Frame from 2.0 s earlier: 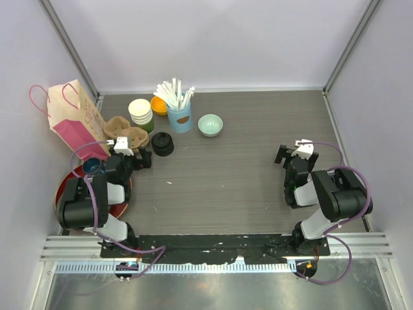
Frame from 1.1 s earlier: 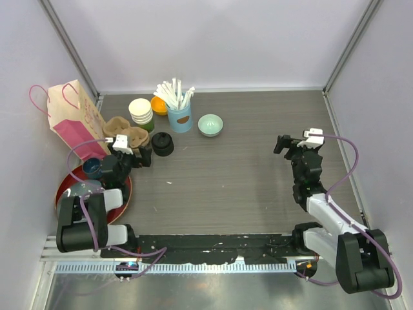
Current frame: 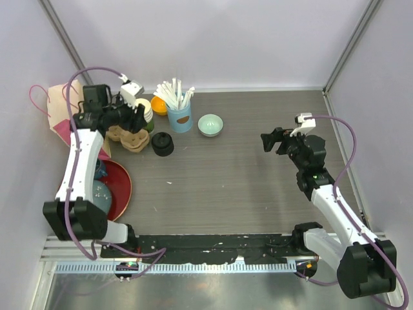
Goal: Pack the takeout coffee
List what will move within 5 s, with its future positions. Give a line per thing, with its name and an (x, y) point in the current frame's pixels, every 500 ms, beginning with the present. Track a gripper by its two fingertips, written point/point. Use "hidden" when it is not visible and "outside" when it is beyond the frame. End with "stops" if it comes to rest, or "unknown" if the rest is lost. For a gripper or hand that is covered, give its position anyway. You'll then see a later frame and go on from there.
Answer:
green paper cup: (141, 113) (141, 113) (141, 113) (141, 112) (141, 108) (147, 107) (167, 114) (201, 141) (218, 151) stops
robot's left gripper: (138, 116)/(147, 123) (148, 111)/(153, 115) (149, 110)/(152, 113) (150, 112)/(150, 112) (148, 109)/(148, 109) (141, 98)/(141, 98) (170, 110)/(170, 110) (209, 150)/(209, 150) (224, 156)/(224, 156) (224, 149)/(228, 162) (166, 101)/(178, 114)
robot's right gripper: (262, 135)/(281, 133) (260, 139)/(278, 137) (258, 142)/(276, 141) (258, 142)/(276, 141) (257, 142)/(276, 140) (257, 141)/(275, 139) (262, 129)/(281, 130) (271, 127)/(291, 131) (275, 130)/(296, 135) (275, 131)/(295, 135) (271, 134)/(292, 137)

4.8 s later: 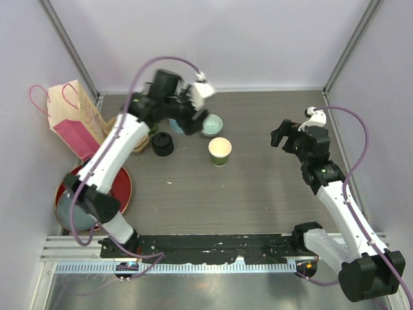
green paper cup: hidden (146, 117) (146, 117) (146, 117) (142, 116) (141, 117) (139, 116) (133, 102) (157, 123) (172, 139) (179, 149)
stack of green paper cups: (148, 121) (148, 121) (148, 121) (148, 121) (143, 120) (144, 122) (142, 123) (139, 121) hidden hidden hidden
robot's left gripper: (195, 114)/(204, 129) (142, 105)/(151, 112) (146, 112)/(152, 116) (147, 114)/(151, 117) (149, 119)/(149, 119) (148, 118)/(148, 118) (146, 118)/(146, 118) (140, 107)/(140, 107) (151, 107)/(151, 107) (181, 162)/(181, 162) (191, 162)/(191, 162)
robot's right gripper: (273, 133)/(293, 137) (267, 137)/(287, 139) (263, 141)/(282, 142) (262, 142)/(282, 143) (262, 143)/(282, 144) (262, 144)/(282, 145) (261, 144)/(279, 145) (253, 135)/(270, 135) (253, 135)/(270, 136) (254, 135)/(272, 136) (256, 137)/(275, 137)

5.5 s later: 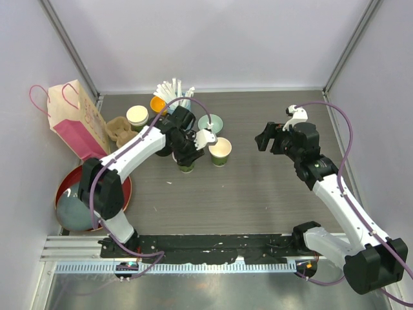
robot's left gripper: (188, 157)/(190, 166) (162, 124)/(169, 132) (150, 131)/(157, 133) (158, 130)/(163, 132) (161, 126)/(165, 129) (162, 132)/(165, 136) (158, 132)/(163, 137) (152, 130)/(162, 135) (153, 133)/(161, 137) (156, 133)/(163, 137) (158, 135)/(161, 137)
robot's right gripper: (257, 138)/(275, 138) (257, 138)/(275, 138) (256, 139)/(275, 138) (255, 140)/(274, 140) (255, 142)/(273, 142) (254, 144)/(273, 143) (254, 145)/(272, 144) stops

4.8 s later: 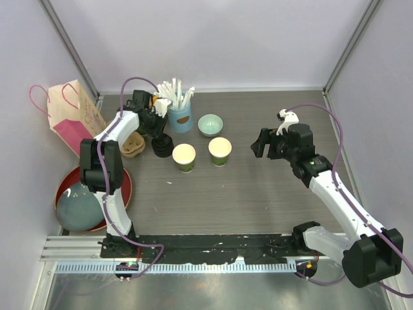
green paper cup: (185, 158) (185, 158) (185, 158) (190, 161) (193, 163) stops
black plastic lid: (162, 141) (161, 141) (160, 141) (174, 158) (176, 162) (176, 162) (175, 162) (174, 163) (170, 158) (172, 143) (183, 132)
robot's left gripper: (158, 134)/(162, 137) (158, 135)/(161, 137) (157, 133)/(159, 135) (155, 128)/(155, 128) (166, 156)/(169, 160) (169, 168)/(170, 178) (173, 167)/(171, 178) (171, 171)/(170, 174) (170, 175)/(170, 175) (176, 146)/(176, 147) (185, 141)/(185, 142)
robot's right gripper: (252, 146)/(270, 145) (252, 147)/(270, 146) (252, 148)/(270, 146) (252, 148)/(270, 146) (252, 148)/(269, 147) (252, 149)/(269, 147) (252, 149)/(269, 147) (251, 151)/(269, 149) (251, 152)/(268, 150) (249, 144)/(266, 140) (215, 138)/(227, 123)

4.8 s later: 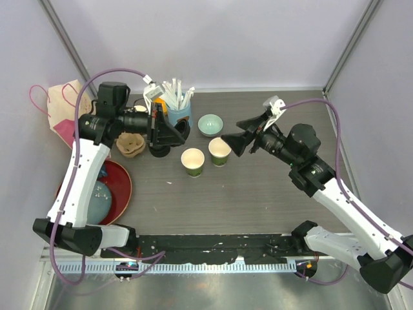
green paper cup: (220, 152) (220, 152) (220, 152) (220, 152) (220, 152) (220, 152) (220, 152) (220, 152) (220, 152) (221, 153) (226, 161)
black plastic lid: (181, 130) (187, 136) (188, 136) (188, 136) (189, 136) (194, 134) (216, 137) (229, 136) (228, 138) (244, 132) (248, 138)
robot's left gripper: (184, 140)/(184, 140) (188, 148)/(188, 148) (187, 147)/(187, 147) (187, 149)/(187, 149) (187, 149)/(187, 150) (179, 130)/(187, 140) (169, 136)/(181, 143) (178, 134)/(188, 139) (195, 134)/(199, 137) (210, 137)/(215, 141) (218, 150)/(221, 153)
robot's right gripper: (223, 136)/(237, 123) (203, 137)/(210, 125) (189, 146)/(190, 140) (188, 140)/(188, 135) (186, 136)/(186, 136) (202, 137)/(202, 137) (228, 136)/(228, 135) (239, 133)/(239, 133) (235, 135)/(235, 135) (254, 129)/(255, 129) (259, 136)/(259, 136)

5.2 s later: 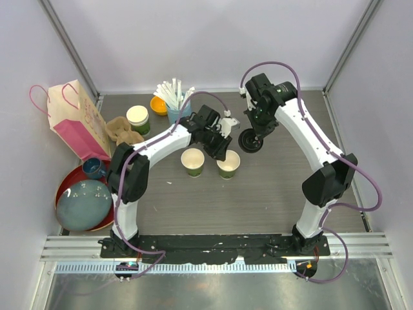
black plastic lid: (250, 141) (244, 147) (232, 153) (228, 156) (228, 157) stops
robot's left gripper: (221, 156)/(225, 159) (215, 142)/(223, 150) (202, 140)/(210, 148) (203, 141)/(210, 148) (204, 142)/(211, 149) (208, 149)/(215, 156) (210, 152)/(217, 159) (212, 154)/(220, 160) (212, 154)/(220, 161) (214, 149)/(219, 155) (215, 152)/(218, 153)
robot's right gripper: (260, 138)/(260, 138) (258, 143)/(259, 143) (238, 150)/(238, 150) (238, 151)/(238, 150) (237, 153)/(238, 153) (238, 155)/(238, 155) (237, 156)/(238, 156) (235, 156)/(239, 154) (232, 157)/(240, 152) (230, 153)/(241, 147) (235, 156)/(245, 152)

